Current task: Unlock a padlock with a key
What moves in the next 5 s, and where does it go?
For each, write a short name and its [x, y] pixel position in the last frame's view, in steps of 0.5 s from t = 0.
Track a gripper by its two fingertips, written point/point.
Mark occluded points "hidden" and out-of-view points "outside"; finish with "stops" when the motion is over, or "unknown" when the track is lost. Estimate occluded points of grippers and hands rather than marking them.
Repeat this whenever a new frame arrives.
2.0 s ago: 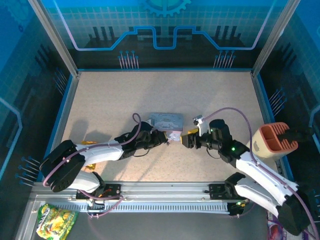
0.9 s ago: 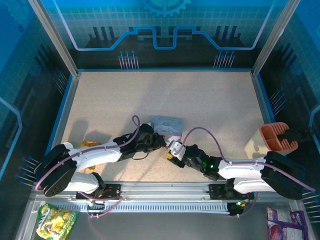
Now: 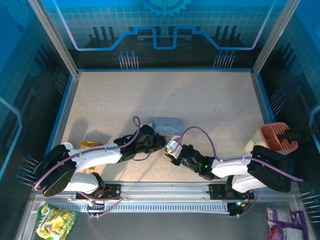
light blue and pink tin box: [166, 130] [166, 130] [166, 130] [168, 131] [165, 128] [165, 125] [165, 122] [166, 121] stops
robot's left gripper: [165, 142]/[166, 141] [165, 141]/[167, 140] [165, 143]/[167, 142] [163, 145]/[169, 143] [149, 137]/[157, 134] [140, 128]/[150, 126] [144, 120]/[153, 120] [151, 122]/[159, 122] stops
robot's right gripper: [167, 148]/[170, 144] [168, 146]/[169, 145] [167, 150]/[168, 149] [169, 152]/[169, 152] [170, 157]/[174, 155] [166, 155]/[173, 151] [164, 145]/[172, 144] [170, 135]/[177, 135] [167, 140]/[173, 140] [164, 140]/[169, 140] [164, 139]/[167, 139]

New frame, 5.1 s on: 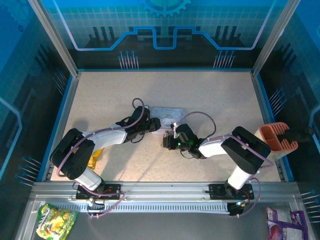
light blue and pink tin box: [167, 121] [169, 121] [170, 121] [172, 120] [174, 119] [174, 119] stops
small black padlock: [166, 139] [168, 139] [171, 138] [175, 137] [180, 134] [181, 132] [182, 131] [182, 129] stops
small silver key: [162, 145] hidden hidden hidden [178, 140] [178, 138] [179, 137] [179, 135] [179, 134] [178, 134] [179, 131]
robot's left gripper: [151, 124]/[159, 122] [151, 123]/[159, 122] [152, 124]/[159, 122] [158, 126]/[165, 125] [162, 132]/[170, 131] [158, 123]/[168, 123] stops
robot's right gripper: [164, 139]/[167, 139] [168, 139]/[170, 139] [171, 138]/[173, 138] [176, 138]/[177, 138] [183, 134]/[183, 134] [181, 133]/[182, 133] [183, 131]/[184, 131] [183, 129]/[183, 129] [184, 127]/[185, 127] [183, 129]/[183, 129] [184, 126]/[184, 127]

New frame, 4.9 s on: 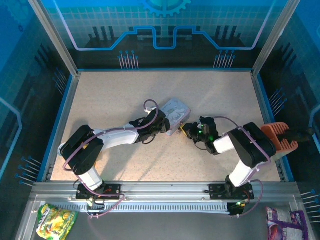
small black padlock: [182, 127] [185, 123] [189, 125] [192, 132] [191, 140] [189, 145] [186, 150] stops
small silver key: [178, 132] [182, 127] [188, 131] [193, 139] [193, 147] [193, 150] [193, 153] stops
robot's left gripper: [158, 124]/[167, 123] [158, 124]/[166, 123] [154, 125]/[165, 124] [137, 126]/[151, 128] [116, 132]/[133, 133] [114, 135]/[132, 135] [114, 135]/[132, 136] [110, 132]/[128, 132] [106, 117]/[126, 117] [101, 113]/[121, 114] [103, 113]/[121, 114]
robot's right gripper: [183, 127]/[184, 127] [186, 122]/[187, 123] [190, 125]/[191, 125] [195, 133]/[196, 133] [192, 144]/[193, 144] [193, 147]/[195, 147] [194, 147]/[200, 147] [198, 131]/[205, 131] [201, 119]/[214, 117] [197, 116]/[216, 111] [199, 115]/[217, 111]

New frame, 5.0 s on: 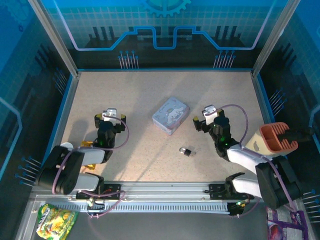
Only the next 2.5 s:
robot's left gripper: [103, 113]/[121, 114] [100, 110]/[117, 109] stops
robot's right gripper: [199, 116]/[216, 111] [205, 114]/[223, 111] [210, 110]/[228, 109] stops

